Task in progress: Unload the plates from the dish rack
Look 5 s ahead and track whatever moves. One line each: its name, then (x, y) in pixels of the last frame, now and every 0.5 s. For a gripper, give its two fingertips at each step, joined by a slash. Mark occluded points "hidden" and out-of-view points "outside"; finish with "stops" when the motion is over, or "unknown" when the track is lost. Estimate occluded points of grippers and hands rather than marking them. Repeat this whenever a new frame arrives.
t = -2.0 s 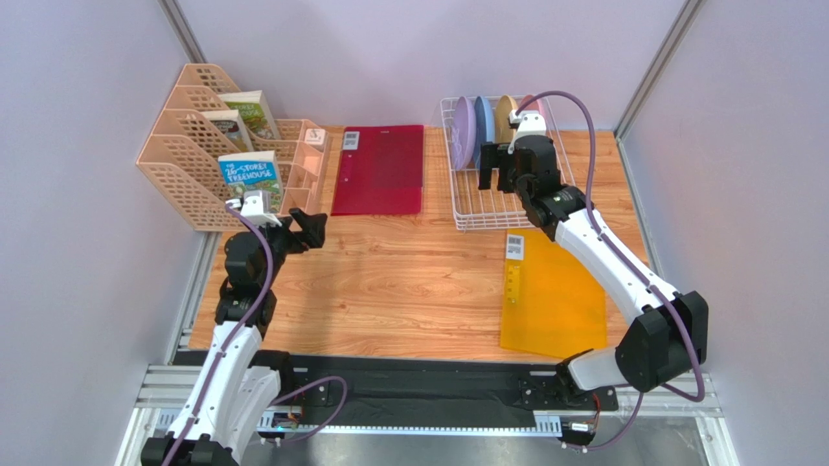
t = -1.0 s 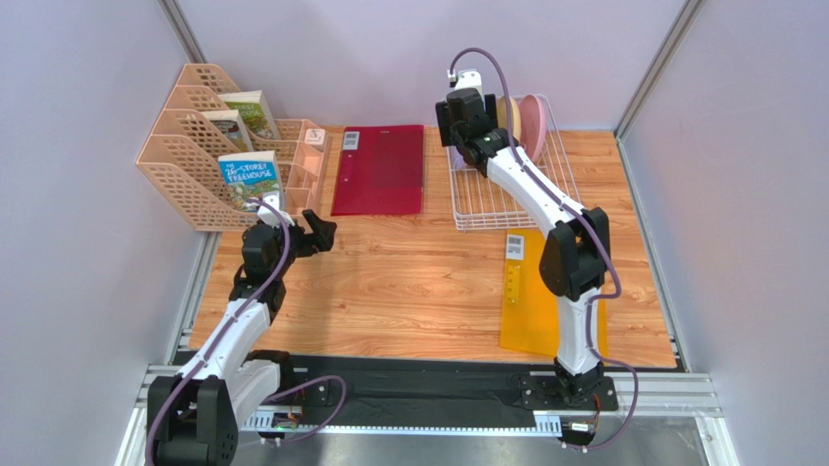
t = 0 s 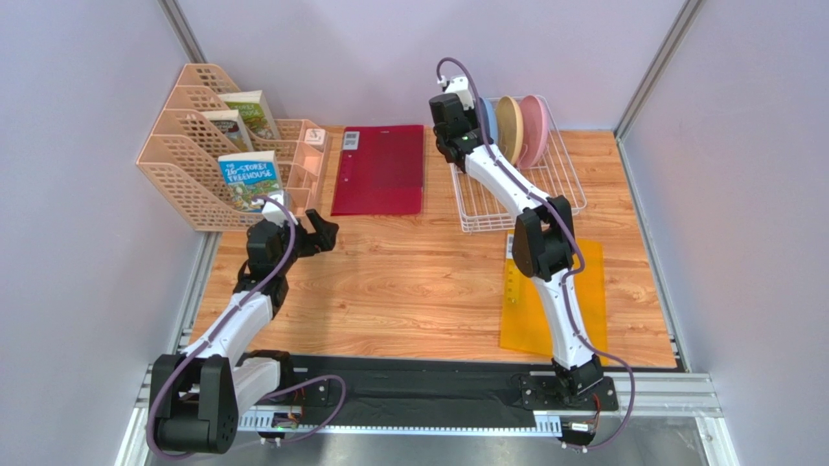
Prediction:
purple plate: (465, 133) (465, 129) hidden (430, 172) (406, 189) (395, 203) (393, 221) (378, 267) (376, 274) stops
robot's left gripper: (306, 229)/(336, 225) (304, 233)/(334, 228) (306, 234)/(335, 229) (330, 218)/(354, 218) (351, 213)/(371, 214) (365, 203)/(365, 203) (360, 211)/(360, 211) (349, 253)/(349, 253) (345, 262)/(347, 262) (329, 260)/(350, 262) (323, 237)/(348, 239)
robot's right gripper: (477, 128)/(478, 128) (477, 129)/(478, 129) (490, 116)/(491, 116) (471, 162)/(473, 162) (440, 181)/(441, 181) (428, 194)/(430, 193) (429, 179)/(464, 173) (462, 151)/(498, 150) (469, 146)/(503, 145) (474, 137)/(503, 135) (500, 138)/(501, 138)

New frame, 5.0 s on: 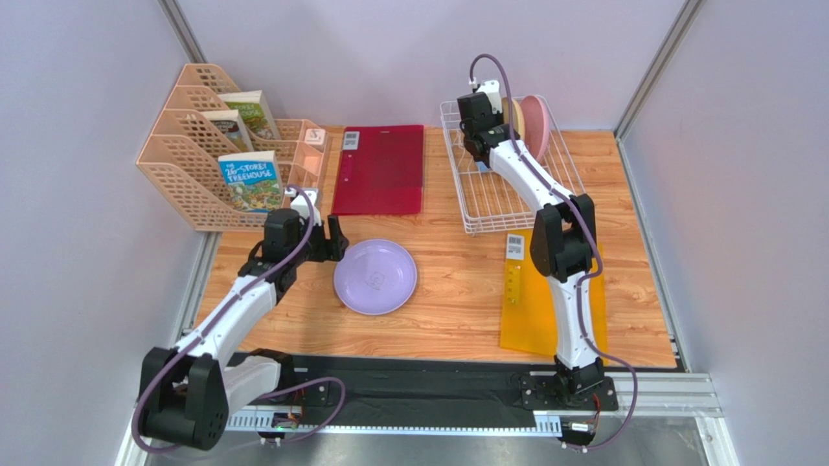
blue plate: (486, 133) (491, 126) (467, 126) (417, 179) (391, 201) (387, 213) (382, 234) (380, 261) (380, 273) stops
robot's left gripper: (322, 239)/(348, 241) (326, 227)/(353, 228) (329, 221)/(357, 222) (341, 214)/(365, 215) (347, 211)/(367, 212) (354, 213)/(354, 213) (349, 227)/(349, 227) (348, 257)/(348, 257) (335, 264)/(357, 265) (314, 242)/(346, 244) (311, 227)/(344, 229)
robot's right gripper: (500, 138)/(500, 138) (503, 136)/(504, 135) (510, 135)/(510, 136) (458, 183)/(458, 182) (429, 201)/(430, 201) (415, 203)/(432, 201) (445, 177)/(478, 174) (469, 160)/(503, 160) (491, 149)/(524, 149) (498, 138)/(529, 137) (528, 137)/(528, 137)

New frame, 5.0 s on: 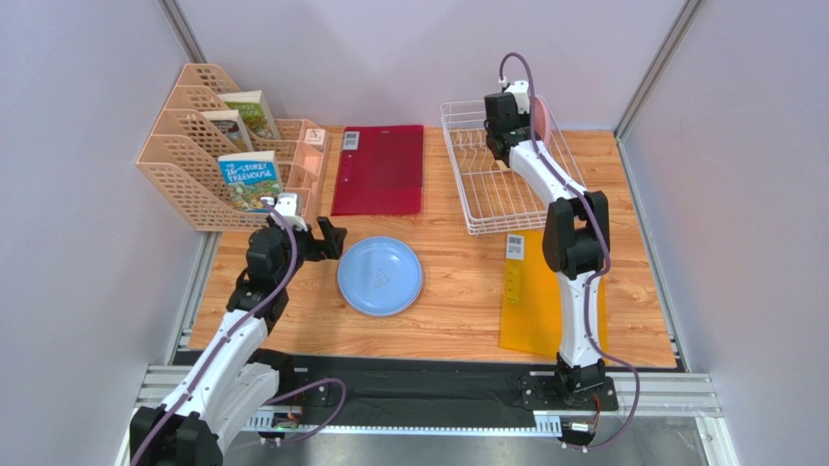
yellow plate: (509, 133) (512, 132) (508, 131) (468, 150) (436, 178) (426, 182) (407, 219) (383, 266) (376, 274) stops
robot's left gripper: (312, 227)/(344, 229) (311, 227)/(344, 227) (314, 227)/(346, 227) (339, 221)/(366, 221) (374, 189)/(393, 188) (395, 173)/(395, 173) (377, 209)/(377, 209) (346, 267)/(346, 267) (333, 268)/(354, 263) (325, 251)/(352, 248) (324, 245)/(352, 242)
robot's right gripper: (527, 137)/(528, 137) (525, 139)/(526, 139) (530, 134)/(531, 134) (499, 169)/(500, 169) (469, 183)/(469, 183) (460, 186)/(461, 186) (466, 161)/(504, 161) (507, 141)/(545, 147) (515, 133)/(551, 137) (541, 129)/(559, 133) (549, 136)/(550, 136)

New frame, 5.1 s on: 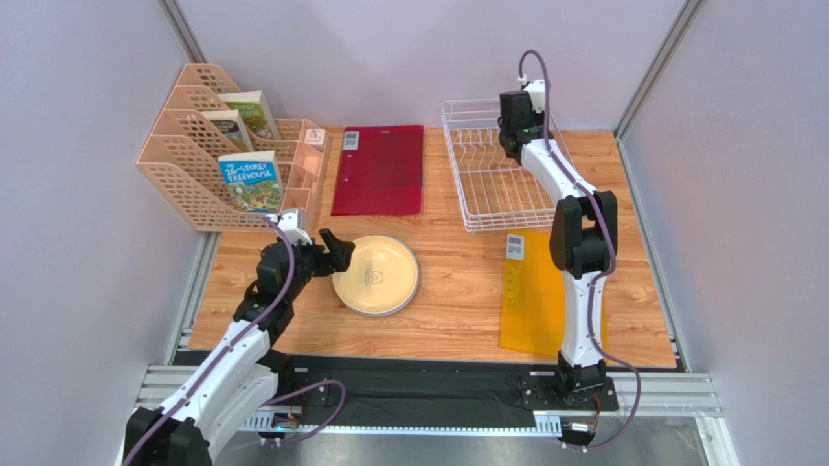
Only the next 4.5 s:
pink plate: hidden hidden (489, 136) (444, 168) (426, 182) (410, 203) (387, 238) (373, 268) stops
robot's left gripper: (324, 246)/(352, 243) (329, 234)/(357, 232) (352, 188)/(377, 188) (370, 176)/(390, 175) (382, 169)/(398, 168) (382, 187)/(384, 187) (354, 232)/(356, 231) (338, 261)/(340, 260) (327, 260)/(343, 257) (315, 204)/(343, 206)
robot's right gripper: (547, 137)/(548, 137) (563, 120)/(564, 120) (519, 160)/(520, 160) (483, 173)/(483, 173) (463, 182)/(463, 182) (450, 183)/(471, 183) (466, 181)/(492, 181) (468, 178)/(495, 179) (471, 177)/(499, 178) (485, 178)/(514, 178)

